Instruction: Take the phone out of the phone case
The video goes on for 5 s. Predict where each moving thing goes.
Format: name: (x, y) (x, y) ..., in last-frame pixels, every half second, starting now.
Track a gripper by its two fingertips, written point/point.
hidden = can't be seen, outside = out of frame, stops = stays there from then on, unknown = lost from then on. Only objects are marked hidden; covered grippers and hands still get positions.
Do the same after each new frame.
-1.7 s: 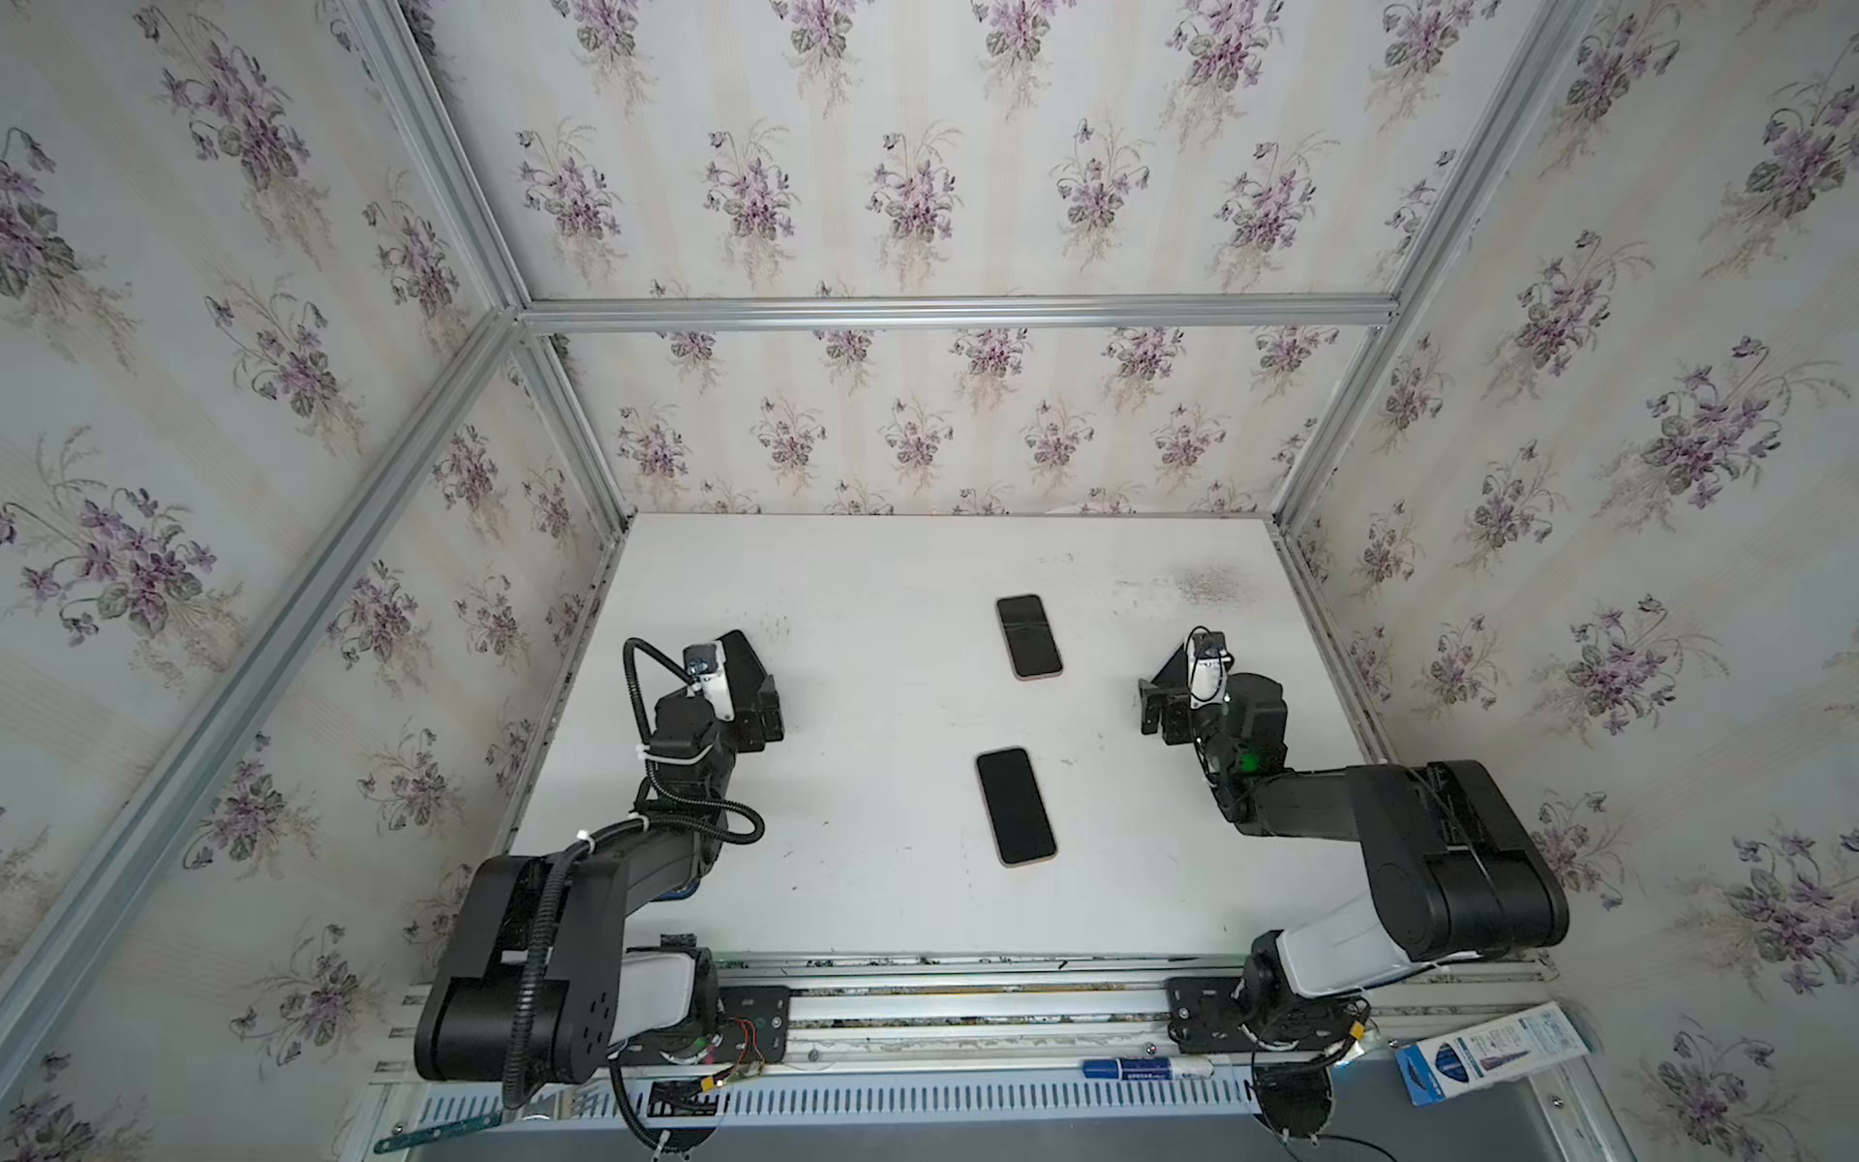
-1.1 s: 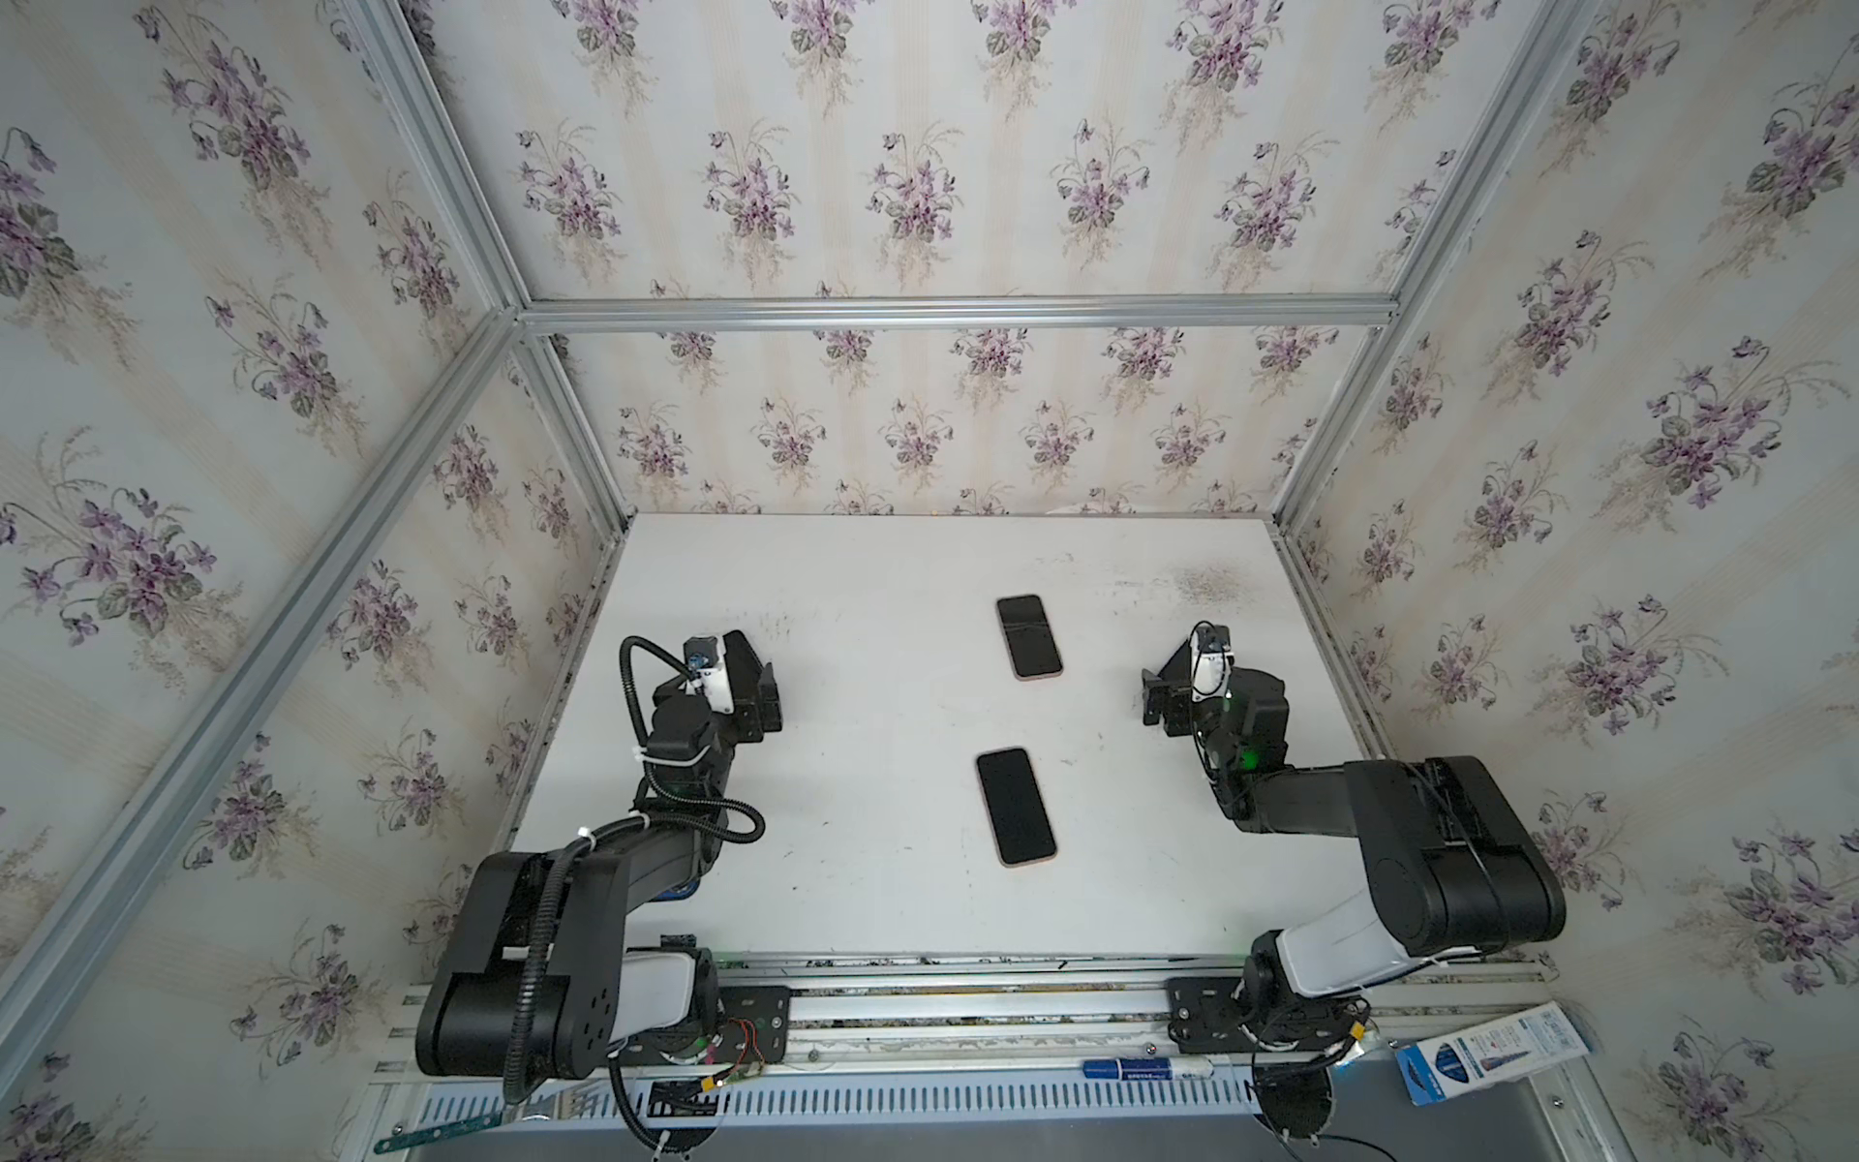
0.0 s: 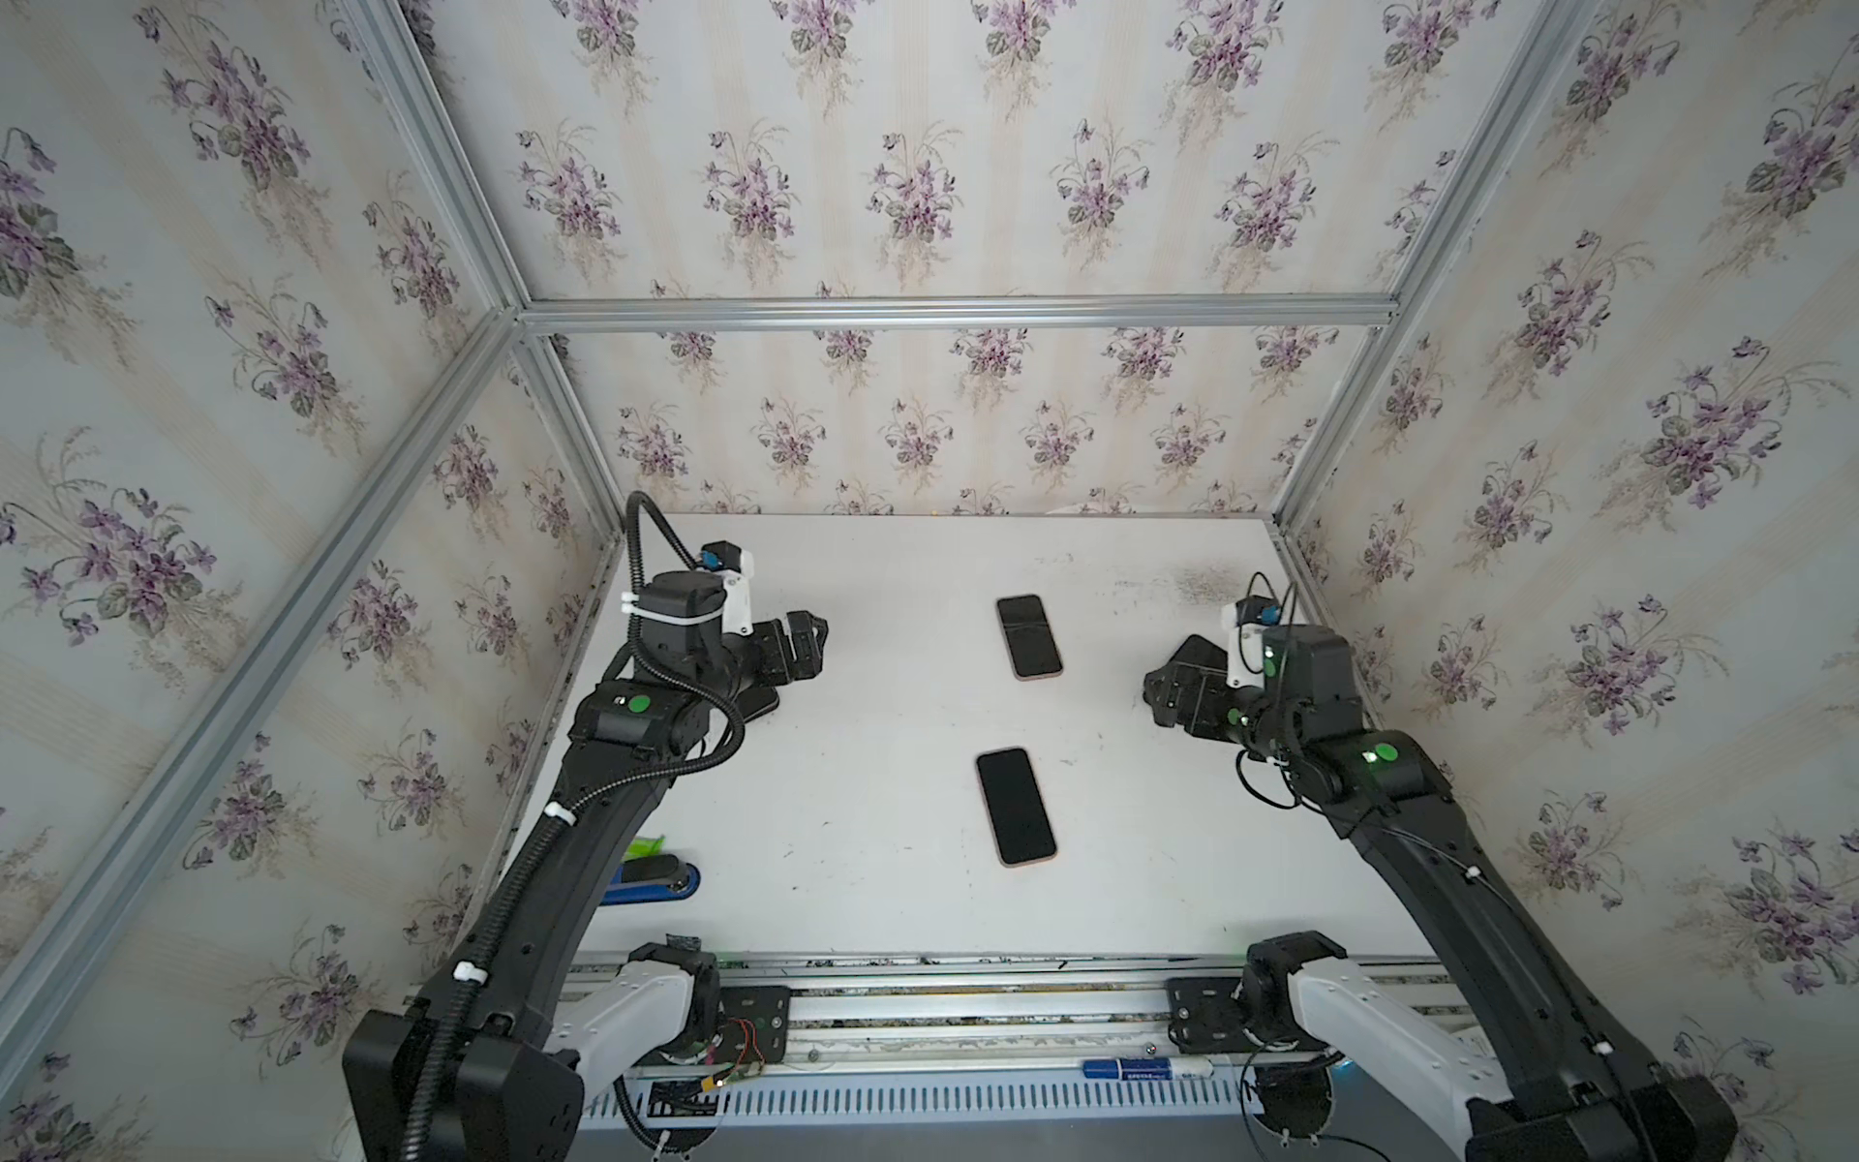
robot's left gripper: (753, 635)/(824, 625) (807, 745)/(880, 739) (822, 756)/(895, 754) (828, 753)/(900, 751) (827, 761)/(899, 759) (832, 758)/(903, 757) (851, 751)/(920, 748) (870, 743)/(935, 737) (877, 741)/(942, 734) (881, 737)/(945, 730) (871, 752)/(936, 745)
robot's right gripper: (1151, 675)/(1220, 689) (1014, 809)/(1084, 803) (989, 851)/(1057, 836) (990, 850)/(1054, 832) (993, 847)/(1052, 830) (1000, 845)/(1048, 832) (997, 842)/(1048, 829) (984, 829)/(1035, 815) (981, 816)/(1025, 804) (948, 802)/(1018, 793) (946, 820)/(1015, 810)

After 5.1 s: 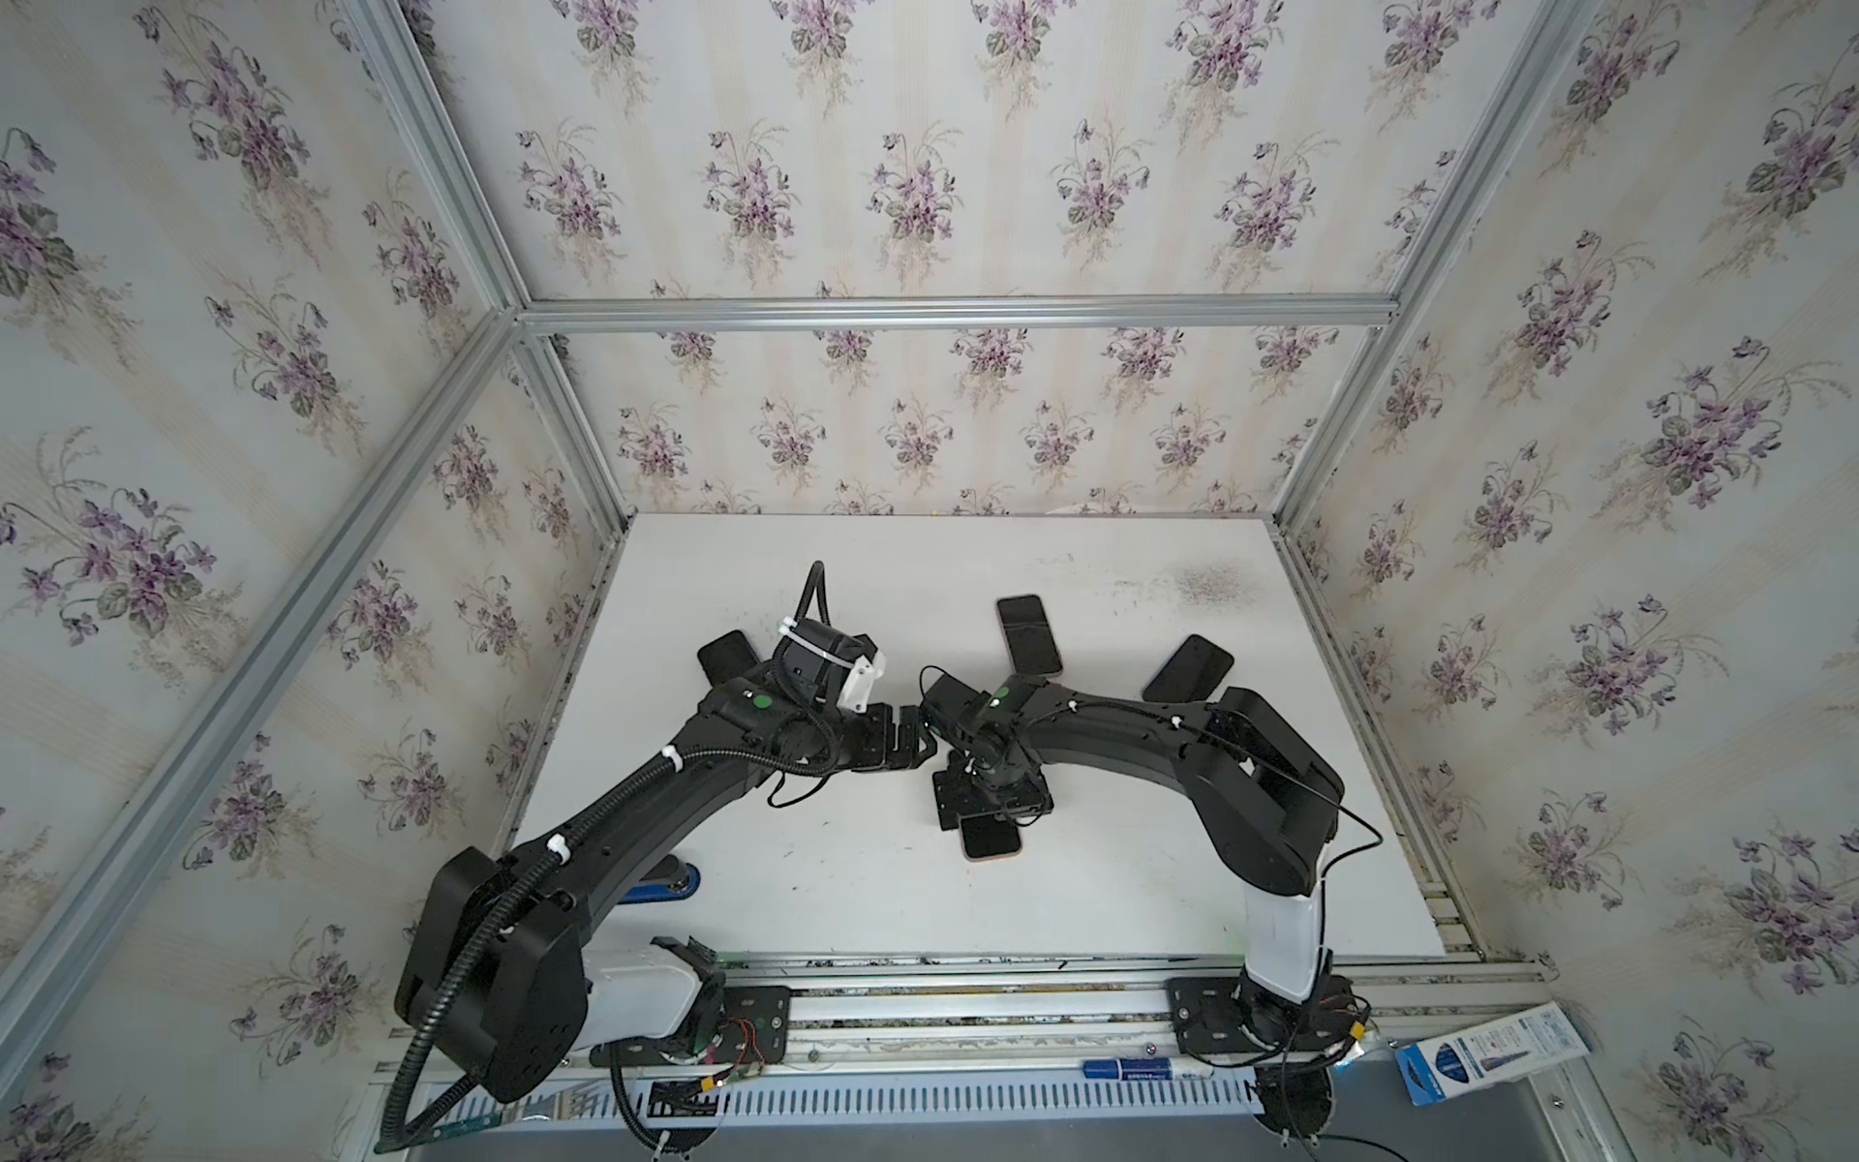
black phone in pink case: (985, 802) (990, 802) (979, 765) (971, 731) (970, 721) (966, 715) (960, 717) (939, 633) (928, 529) (929, 500) (927, 491)
robot's left gripper: (870, 756)/(935, 748) (871, 761)/(935, 752) (883, 721)/(943, 707) (905, 700)/(955, 678) (920, 710)/(957, 692) (928, 696)/(952, 683) (942, 688)/(946, 686) (922, 627)/(926, 625) (883, 479)/(886, 475) stops
robot's right gripper: (951, 823)/(1017, 813) (964, 824)/(1018, 814) (954, 793)/(1007, 779) (951, 758)/(1003, 740) (948, 748)/(1000, 730) (945, 753)/(995, 734) (940, 755)/(990, 737) (925, 720)/(988, 700) (935, 592)/(957, 615) (934, 554)/(931, 576) (945, 555)/(941, 569)

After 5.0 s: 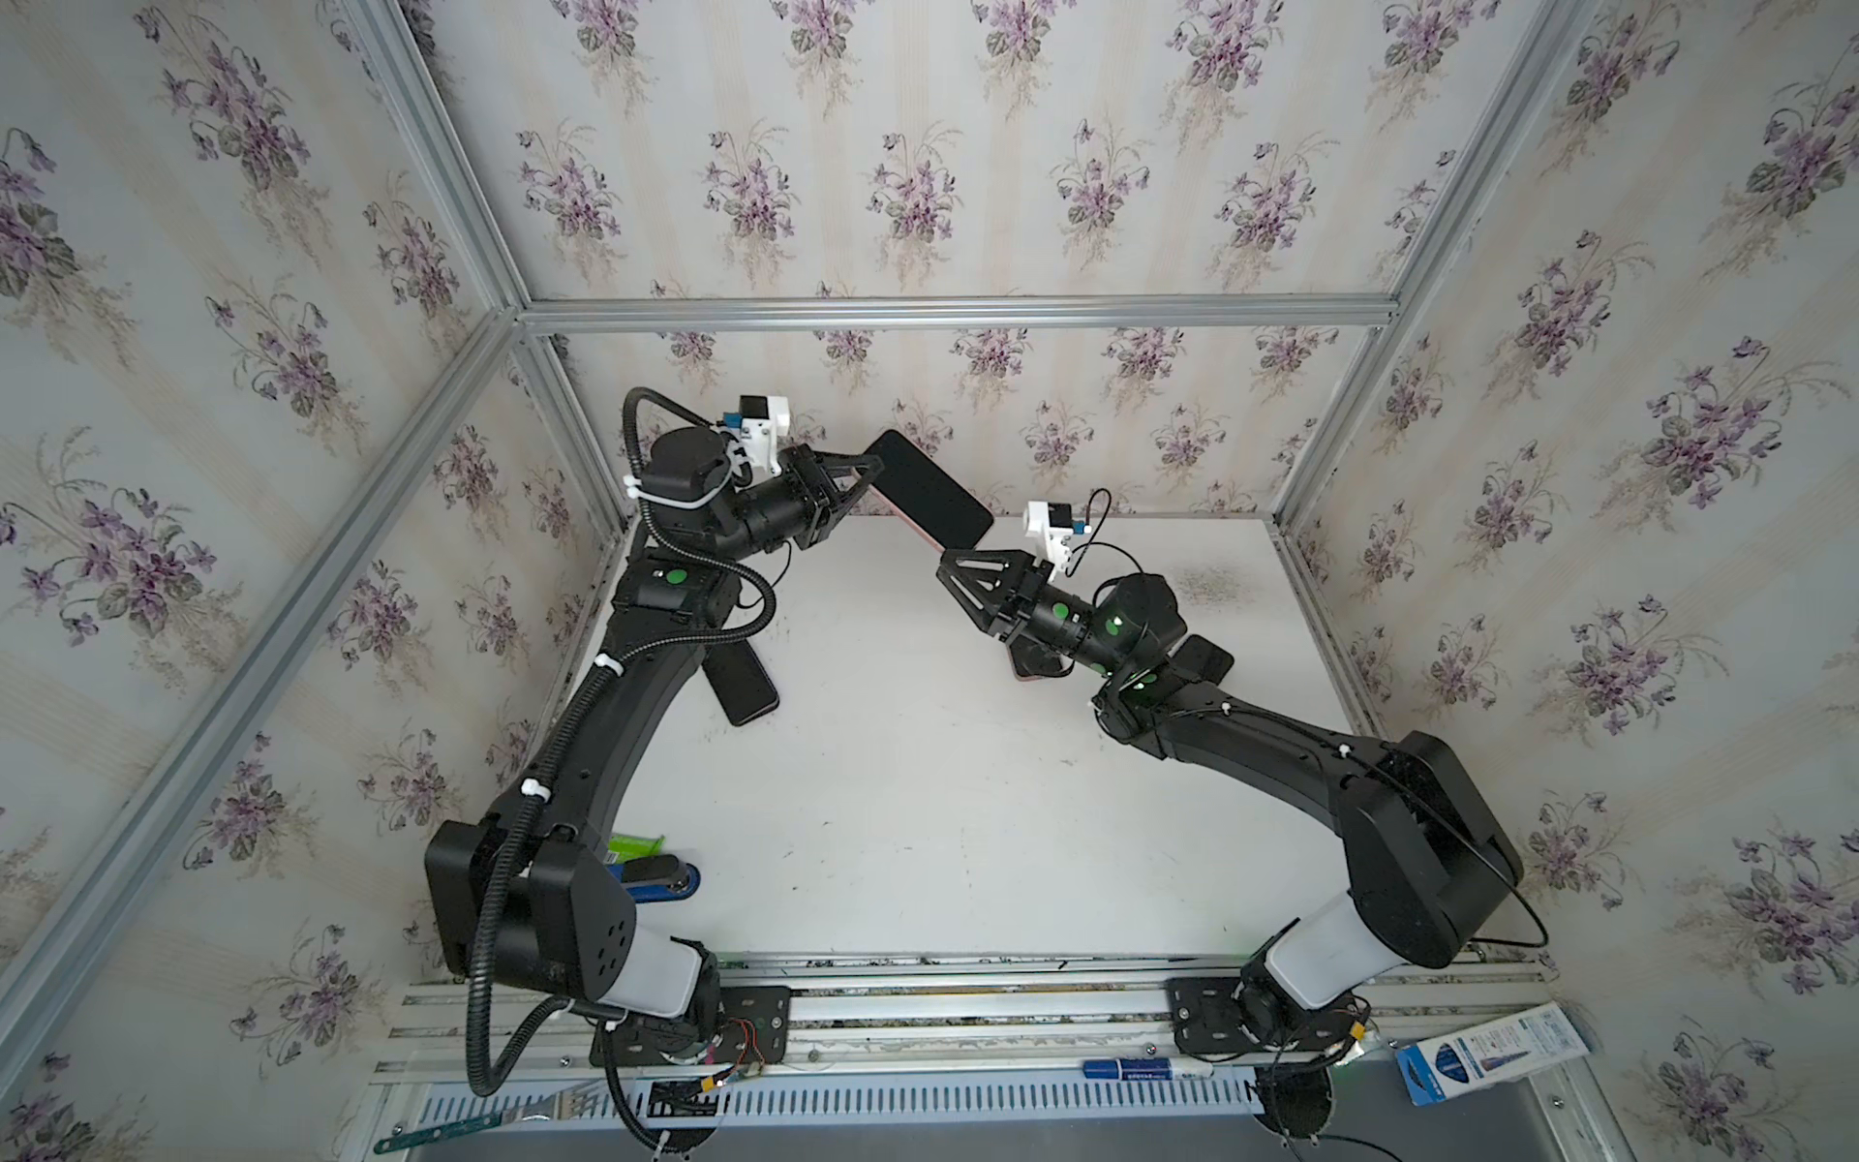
robot's right gripper: (945, 555)/(941, 569) (948, 551)/(945, 560) (950, 550)/(949, 554) (953, 562)/(952, 565) (951, 575)/(953, 576) (950, 587)/(956, 586) (994, 603)/(1014, 607) (982, 534)/(979, 546) (979, 528)/(972, 541) (971, 540)/(964, 552) (962, 543)/(951, 553)

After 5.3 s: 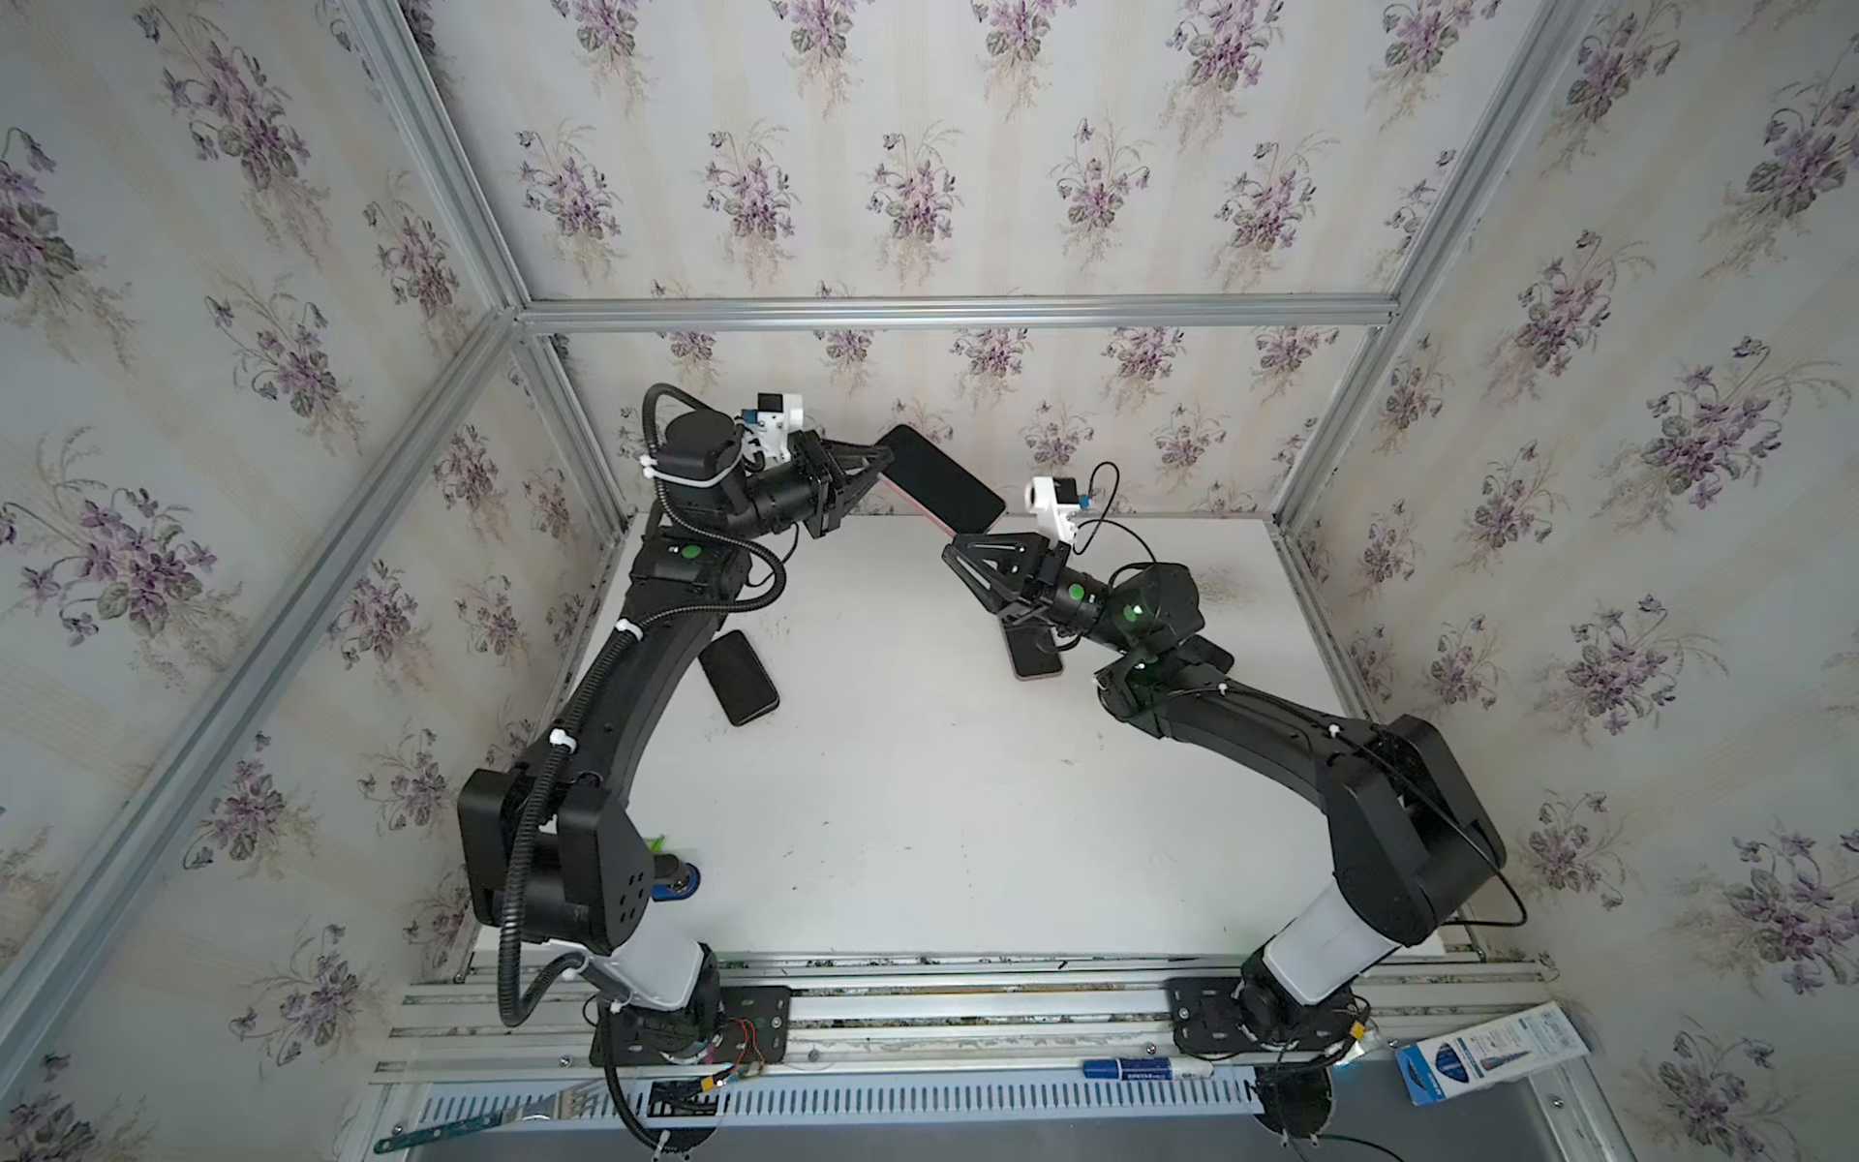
robot's right gripper: (955, 540)/(946, 550) (958, 541)/(949, 553) (956, 539)/(950, 546) (955, 543)/(952, 547) (965, 567)/(966, 567) (972, 581)/(980, 576) (985, 615)/(1017, 607) (1012, 551)/(1029, 553) (1003, 541)/(1014, 547) (997, 550)/(1005, 557) (989, 554)/(994, 562)

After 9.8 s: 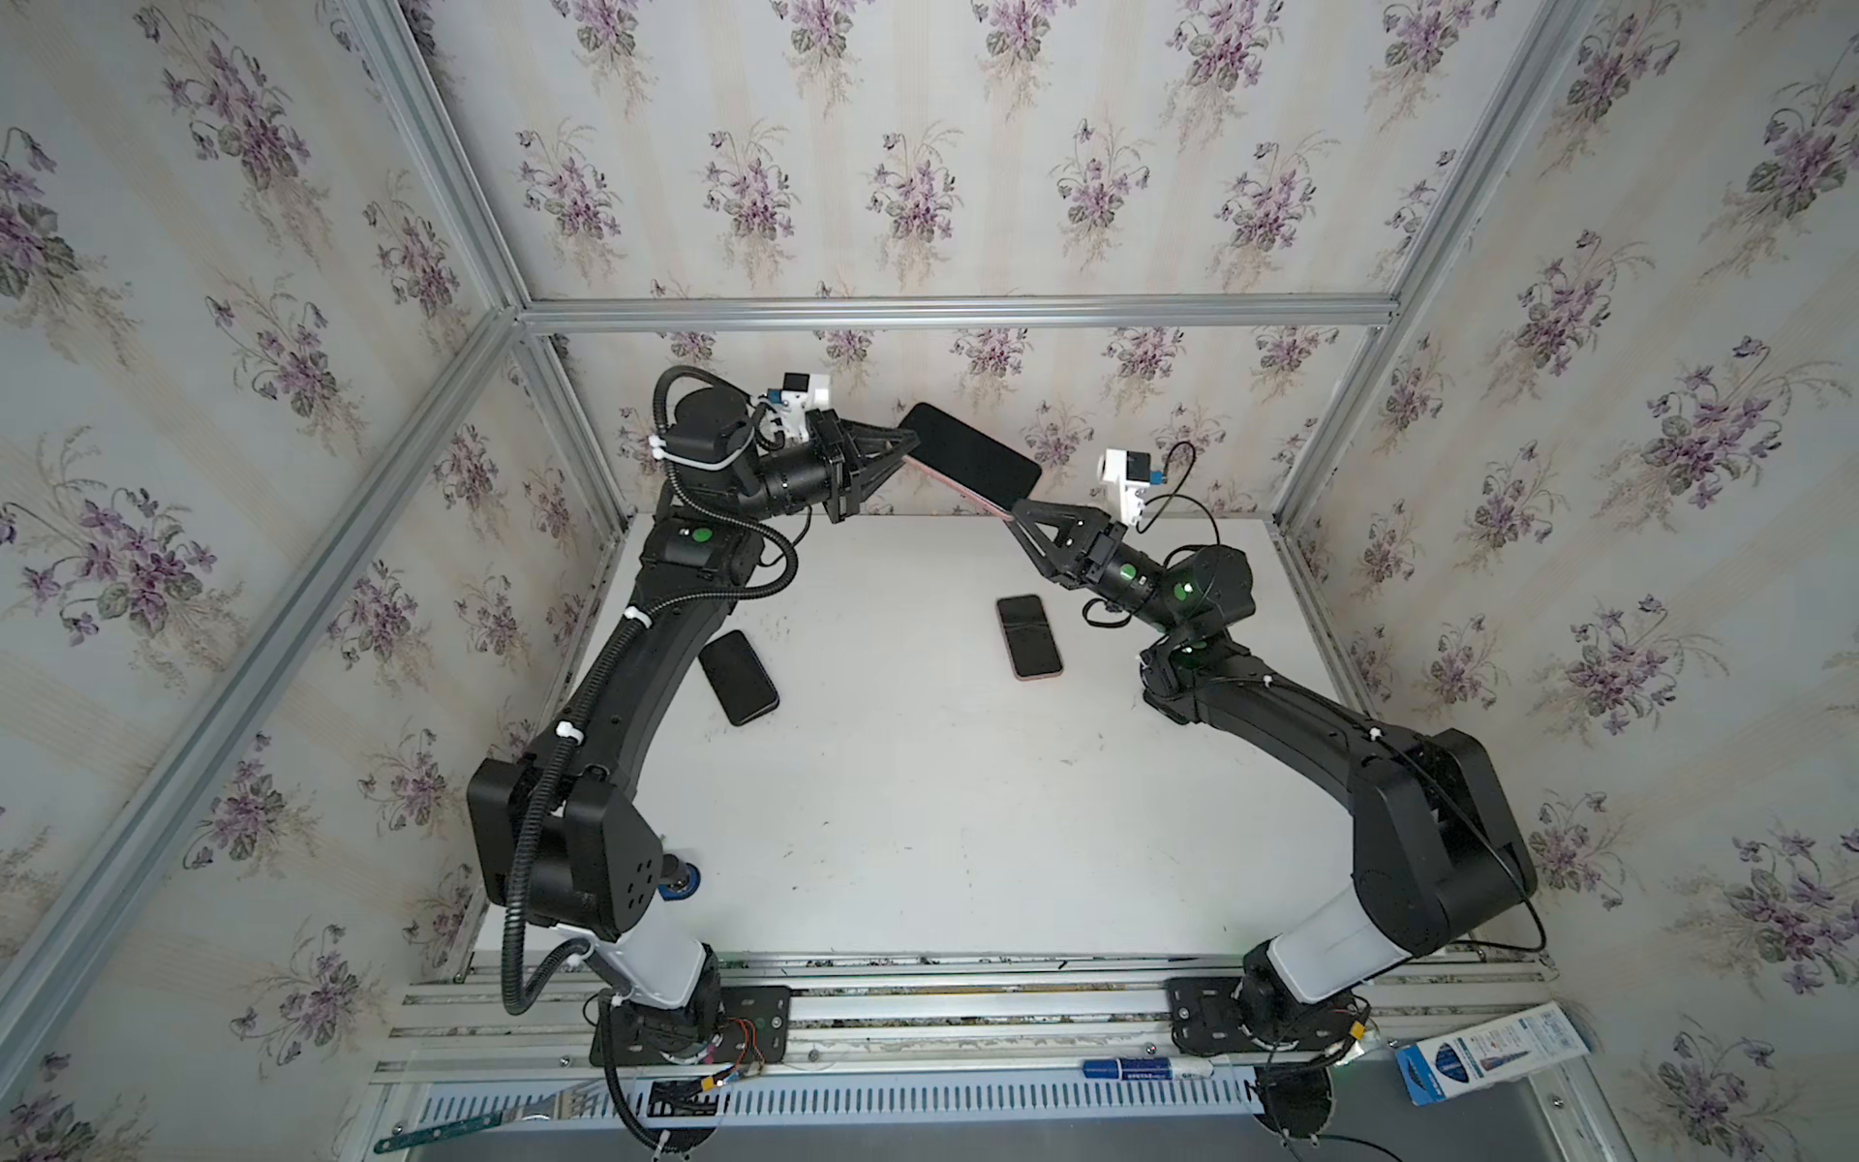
robot's right gripper: (1014, 507)/(1006, 515) (1012, 508)/(1007, 513) (1005, 513)/(1001, 516) (990, 538)/(991, 540) (999, 548)/(1007, 555) (1024, 525)/(1026, 531) (1017, 519)/(1016, 526) (1005, 524)/(1006, 530) (992, 535)/(1002, 539) (1014, 513)/(1013, 520) (1015, 509)/(1011, 515)

